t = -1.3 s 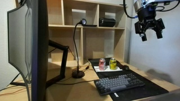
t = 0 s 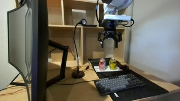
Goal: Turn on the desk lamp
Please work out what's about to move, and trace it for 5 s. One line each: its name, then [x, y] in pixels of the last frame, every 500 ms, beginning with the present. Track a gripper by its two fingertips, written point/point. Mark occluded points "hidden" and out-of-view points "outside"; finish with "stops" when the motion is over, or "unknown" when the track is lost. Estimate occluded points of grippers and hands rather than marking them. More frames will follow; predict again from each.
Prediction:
black two-finger gripper: [102, 47]/[116, 48] [95, 51]/[108, 53] [90, 54]/[101, 57] [87, 54]/[95, 59] [84, 55]/[90, 61] [82, 59]/[89, 64] [81, 62]/[88, 67] [82, 64]/[89, 67] stops

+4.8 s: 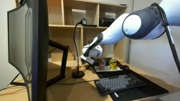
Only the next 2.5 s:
black two-finger gripper: [82, 64]/[89, 67] [83, 66]/[88, 68] [84, 67]/[87, 68] [85, 67]/[86, 68] [84, 65]/[85, 66] [84, 64]/[85, 64]

